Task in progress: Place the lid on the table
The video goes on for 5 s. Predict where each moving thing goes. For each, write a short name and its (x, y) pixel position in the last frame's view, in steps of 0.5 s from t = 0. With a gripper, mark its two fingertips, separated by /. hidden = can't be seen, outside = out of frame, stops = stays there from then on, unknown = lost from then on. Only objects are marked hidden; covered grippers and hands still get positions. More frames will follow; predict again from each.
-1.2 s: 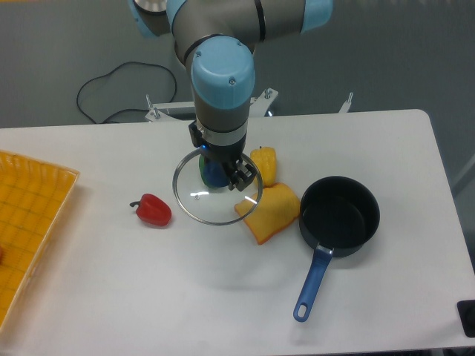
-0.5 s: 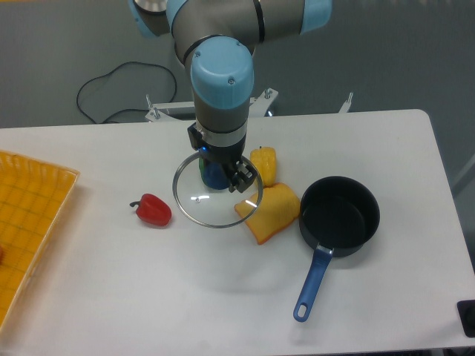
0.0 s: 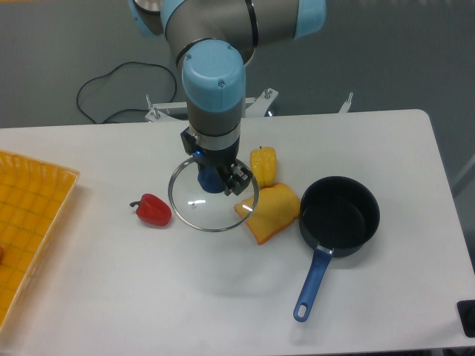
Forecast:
glass lid with blue knob: (213, 194) (206, 202) (192, 223) (182, 240) (175, 253) (169, 259) (166, 260) stops
gripper: (225, 189)/(206, 173) (219, 195)/(199, 180) (202, 224)/(180, 212) (194, 232)/(173, 222) (184, 243)/(162, 234) (180, 255)/(159, 247) (176, 254)/(155, 246) (171, 253)/(151, 245) (171, 255)/(152, 247) stops

